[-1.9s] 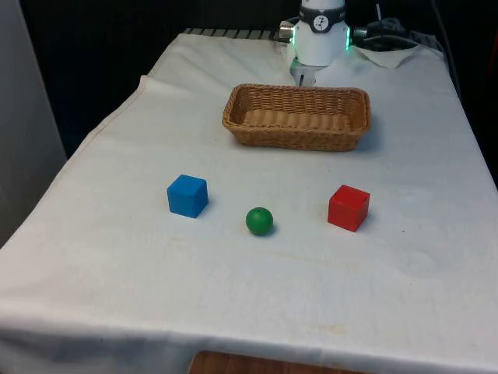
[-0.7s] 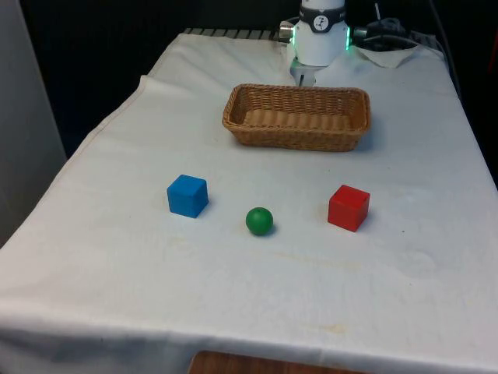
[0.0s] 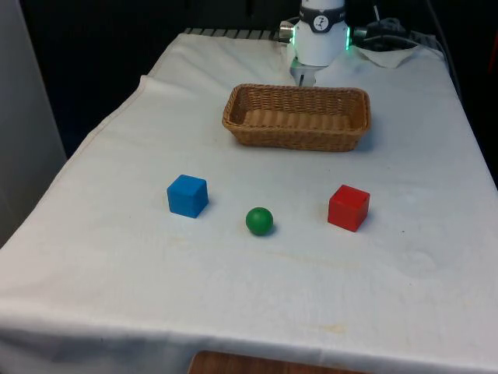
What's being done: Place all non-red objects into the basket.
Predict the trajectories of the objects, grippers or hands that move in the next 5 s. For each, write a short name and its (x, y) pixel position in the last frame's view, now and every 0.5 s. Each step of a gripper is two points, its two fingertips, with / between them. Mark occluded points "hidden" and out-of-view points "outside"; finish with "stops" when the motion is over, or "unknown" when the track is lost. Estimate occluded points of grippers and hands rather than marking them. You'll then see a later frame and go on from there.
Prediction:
black two-finger gripper: (195, 11)/(249, 14) (170, 29)/(228, 32) (155, 51)/(212, 55) (165, 72)/(220, 76) (170, 90)/(226, 94) (167, 118)/(223, 123) (153, 144)/(208, 149) (159, 157)/(212, 161) (164, 168)/(216, 171) (166, 174)/(218, 177) (168, 180)/(220, 183)

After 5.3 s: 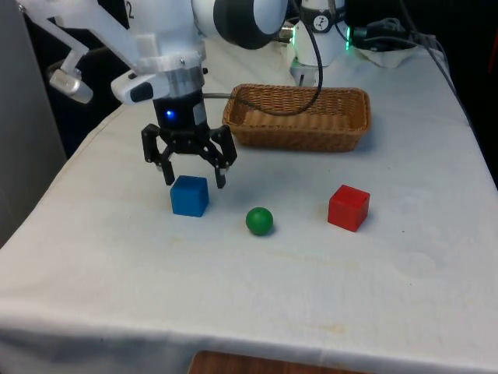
blue cube: (190, 196) (190, 196) (190, 196) (193, 196) (200, 197) (195, 186) (178, 158) (173, 125) (176, 92) (184, 61) (192, 31)
black two-finger gripper: (170, 183)/(221, 186) (170, 185)/(222, 187) (170, 187)/(222, 188) (175, 193)/(223, 194) (184, 201)/(222, 202) (179, 191)/(213, 192) (162, 163)/(197, 164) (156, 129)/(192, 131) (160, 96)/(195, 97) (168, 66)/(203, 66) (176, 36)/(212, 35)

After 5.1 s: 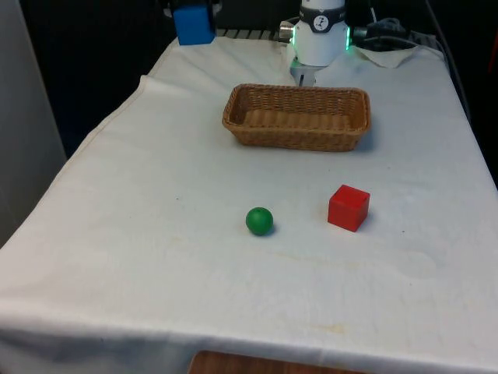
blue cube: (194, 25) (207, 14) (221, 4) (241, 7) (254, 25) (263, 48) (272, 70) (270, 91) (269, 100) (272, 110) (272, 112)
black two-finger gripper: (177, 30)/(213, 29) (191, 18)/(226, 17) (204, 6)/(238, 5) (224, 11)/(257, 10) (238, 30)/(270, 29) (248, 52)/(279, 52) (258, 75)/(286, 75) (256, 95)/(284, 96) (255, 103)/(283, 104) (249, 101)/(290, 103) (251, 90)/(297, 92)

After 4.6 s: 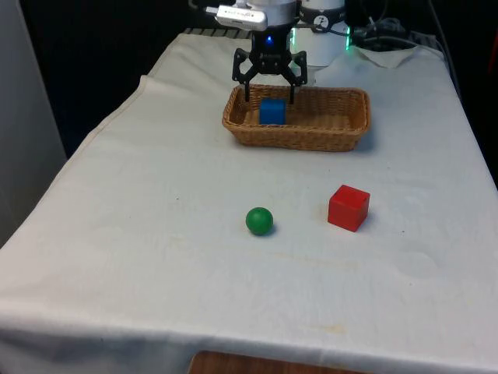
black two-finger gripper: (247, 100)/(292, 103) (251, 87)/(298, 90) (254, 82)/(304, 82) (256, 89)/(308, 88) (257, 104)/(311, 103) (256, 119)/(312, 118) (252, 135)/(310, 134) (249, 154)/(309, 152) (238, 179)/(299, 176) (224, 196)/(284, 194) (217, 206)/(276, 206)

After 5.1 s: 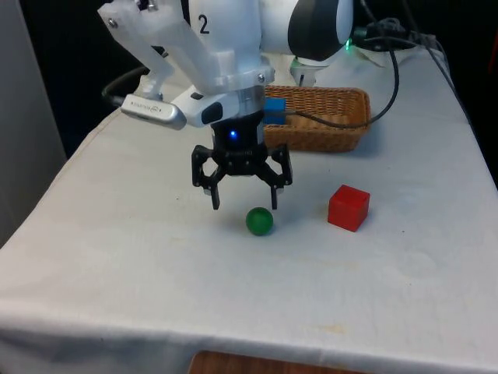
green ball: (259, 221) (259, 221) (259, 221) (259, 221) (254, 221) (245, 215) (240, 199) (242, 164) (252, 129) (261, 104) (273, 85)
black two-finger gripper: (216, 208)/(275, 208) (215, 219)/(273, 219) (220, 221)/(277, 221) (221, 223)/(278, 222) (224, 224)/(271, 224) (229, 220)/(260, 220) (224, 205)/(256, 205) (226, 171)/(259, 170) (237, 136)/(269, 132) (246, 111)/(278, 107) (258, 94)/(290, 88)

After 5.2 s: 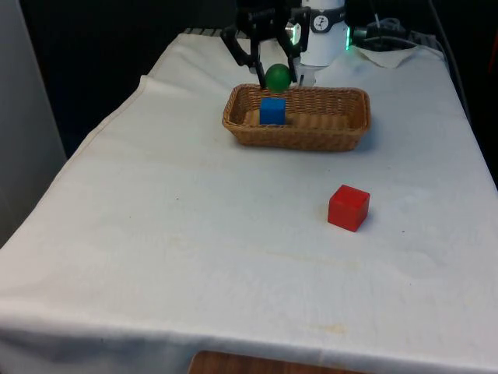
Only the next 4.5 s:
green ball: (278, 78) (283, 64) (291, 53) (304, 43) (319, 45) (330, 59) (331, 77) (331, 96) (341, 115) (346, 126)
black two-finger gripper: (263, 87)/(295, 81) (268, 73)/(300, 67) (276, 61)/(307, 56) (289, 51)/(320, 45) (305, 53)/(334, 47) (317, 67)/(345, 62) (317, 83)/(344, 80) (310, 98)/(340, 95) (302, 104)/(341, 102) (297, 104)/(343, 102)

